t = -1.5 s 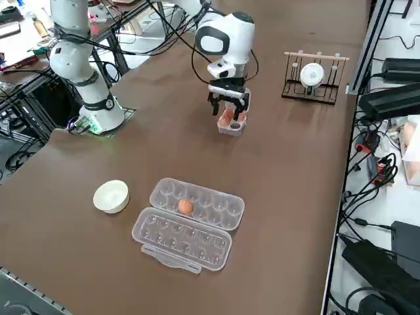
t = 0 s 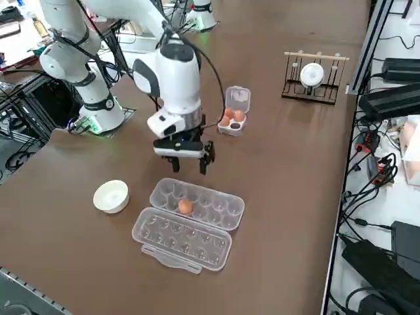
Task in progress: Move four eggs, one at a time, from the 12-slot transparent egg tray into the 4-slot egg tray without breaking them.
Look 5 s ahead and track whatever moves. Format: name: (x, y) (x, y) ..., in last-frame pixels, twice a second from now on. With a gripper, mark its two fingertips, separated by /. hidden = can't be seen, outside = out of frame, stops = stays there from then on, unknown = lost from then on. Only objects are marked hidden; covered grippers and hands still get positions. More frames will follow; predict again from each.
brown egg: (186, 207) (186, 207) (186, 207) (186, 207) (186, 207) (186, 207) (190, 196) (197, 174) (207, 153) (222, 130) (237, 108)
gripper: (176, 172)/(204, 174) (172, 195)/(198, 198) (177, 198)/(202, 202) (176, 201)/(200, 206) (176, 202)/(200, 208) (178, 205)/(195, 209) (180, 205)/(194, 209) (186, 190)/(201, 194) (201, 147)/(217, 148) (225, 115)/(240, 115) (230, 107)/(244, 107)

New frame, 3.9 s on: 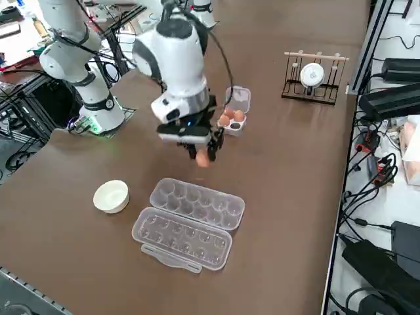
brown egg: (203, 158) (218, 136) (233, 113) (237, 111) (237, 115) (236, 118) (236, 120) (235, 122) stops
gripper: (195, 158)/(211, 160) (220, 122)/(236, 122) (230, 107)/(244, 107) (231, 110)/(244, 111) (232, 114)/(245, 114) (231, 117)/(243, 118) (230, 117)/(243, 118) (229, 120)/(242, 121) (226, 120)/(243, 122) (231, 112)/(253, 112) (233, 93)/(257, 89)

